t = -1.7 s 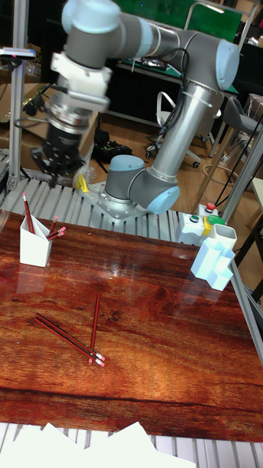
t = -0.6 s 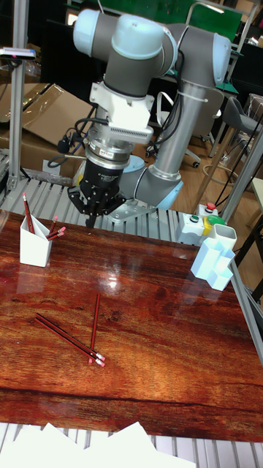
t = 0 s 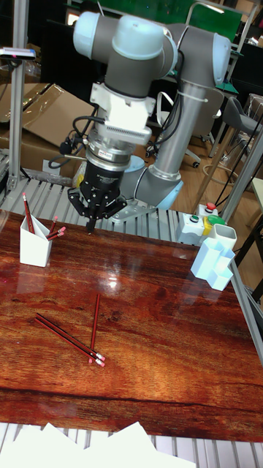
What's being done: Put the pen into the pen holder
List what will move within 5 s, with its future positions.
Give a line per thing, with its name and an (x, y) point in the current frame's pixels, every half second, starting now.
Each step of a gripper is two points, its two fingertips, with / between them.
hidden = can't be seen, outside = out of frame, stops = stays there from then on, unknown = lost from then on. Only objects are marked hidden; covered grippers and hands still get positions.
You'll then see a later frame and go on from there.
black two-finger gripper: (88, 231)/(92, 232) (92, 239)/(96, 239) (97, 246)/(100, 246) (100, 252)/(104, 252) (109, 277)/(112, 276) (114, 299)/(118, 296) (109, 308)/(113, 306) (107, 329)/(111, 326) (93, 336)/(97, 334) (80, 344)/(83, 341) (81, 346)/(84, 343)

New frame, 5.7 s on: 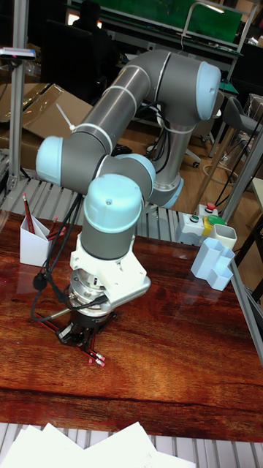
red pencil with pink eraser: (69, 342) (72, 342) (75, 341) (78, 339) (80, 337) stops
red pencil with pink eraser: (71, 336) (72, 337) (82, 331) (98, 321) (107, 313) (109, 306) (110, 300) hidden hidden hidden hidden
black two-finger gripper: (83, 348)/(86, 345) (86, 349)/(90, 346) (91, 345)/(94, 343) (97, 338)/(101, 336) (100, 336)/(104, 334) (98, 340)/(101, 338) (95, 344)/(99, 342) (93, 347)/(101, 342) (90, 351)/(104, 342) (84, 349)/(101, 337) (57, 329)/(76, 313)

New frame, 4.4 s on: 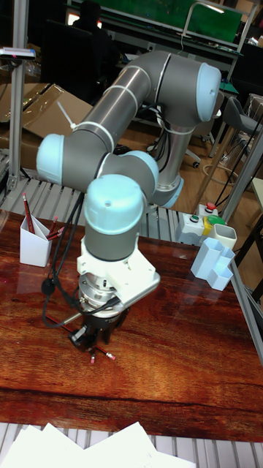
black two-finger gripper: (89, 353)/(106, 342) (62, 333)/(81, 317) (36, 312)/(55, 293) (34, 310)/(53, 292) (33, 310)/(53, 291) (40, 311)/(59, 292) (51, 320)/(69, 301) (65, 333)/(81, 314) (78, 347)/(93, 327) (79, 345)/(93, 326) (78, 343)/(92, 324)

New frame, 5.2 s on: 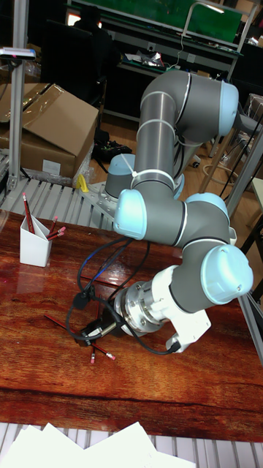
red pencil with pink eraser: (80, 337) (80, 336) (81, 335) (81, 334) (83, 328) (82, 310) (81, 293) (78, 272) (68, 240) (62, 221) (58, 212)
black two-finger gripper: (77, 342)/(92, 323) (79, 341)/(90, 327) (81, 340)/(88, 330) (83, 339)/(87, 334) (82, 332)/(85, 327) (80, 314)/(85, 310) (78, 295)/(84, 292) (75, 274)/(81, 271) (65, 242)/(72, 239) (59, 223)/(65, 221) (54, 214)/(61, 213)

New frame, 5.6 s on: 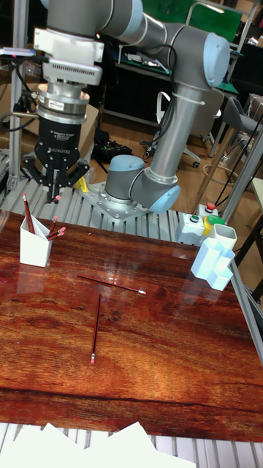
red pencil with pink eraser: (53, 200) (54, 203) (53, 209) (50, 216) (47, 221) (48, 215) (48, 210) (49, 205) (50, 201) (51, 200) (50, 204)
black two-finger gripper: (49, 202)/(56, 203) (50, 206)/(57, 206) (49, 211)/(56, 211) (47, 218)/(53, 218) (45, 222)/(51, 222) (45, 217)/(52, 217) (45, 212)/(52, 212) (46, 207)/(52, 207) (47, 203)/(53, 204) (48, 202)/(54, 203) (48, 205)/(54, 206)

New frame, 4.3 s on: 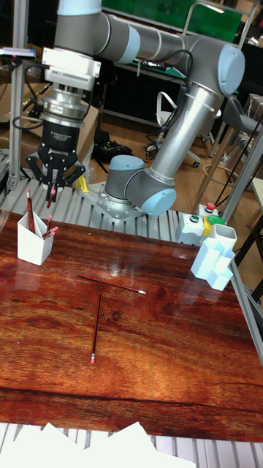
red pencil with pink eraser: (51, 199) (51, 202) (50, 206) (51, 210) (50, 213) (49, 214) (48, 216) (47, 219) (47, 221) (48, 224) (50, 227)
black two-finger gripper: (48, 201)/(54, 202) (48, 204)/(54, 205) (47, 207)/(53, 208) (48, 210)/(54, 211) (48, 213)/(54, 214) (47, 215)/(52, 216) (45, 217)/(51, 218) (45, 219)/(51, 220) (44, 220)/(51, 221) (44, 219)/(53, 220) (44, 217)/(55, 218)

